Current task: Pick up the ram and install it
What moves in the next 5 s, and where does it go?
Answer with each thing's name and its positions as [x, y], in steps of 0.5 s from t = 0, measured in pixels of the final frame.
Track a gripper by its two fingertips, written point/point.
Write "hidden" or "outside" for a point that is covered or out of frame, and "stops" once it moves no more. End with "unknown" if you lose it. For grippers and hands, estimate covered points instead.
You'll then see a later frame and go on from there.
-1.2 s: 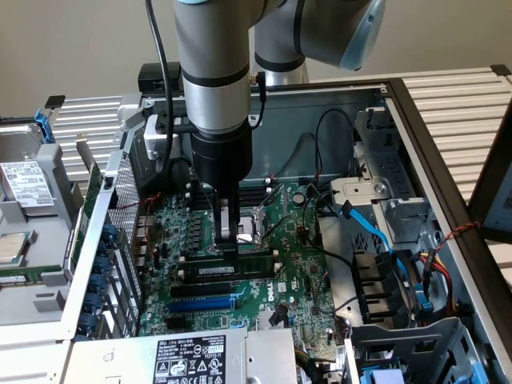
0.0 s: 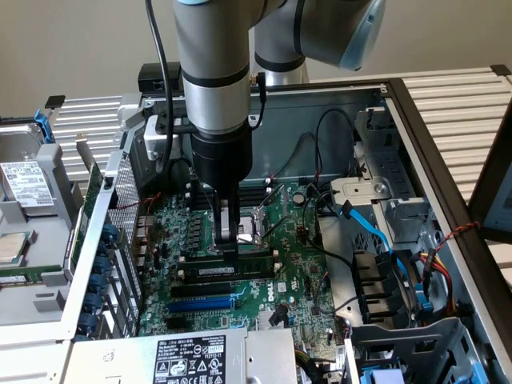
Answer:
black robot gripper: [230, 263]/[230, 261] [230, 263]/[230, 261] [230, 263]/[230, 261] [230, 263]/[230, 261] [230, 264]/[230, 262] [230, 265]/[230, 262] [229, 261]/[229, 258] [229, 256]/[228, 253] [229, 250]/[228, 248] stops

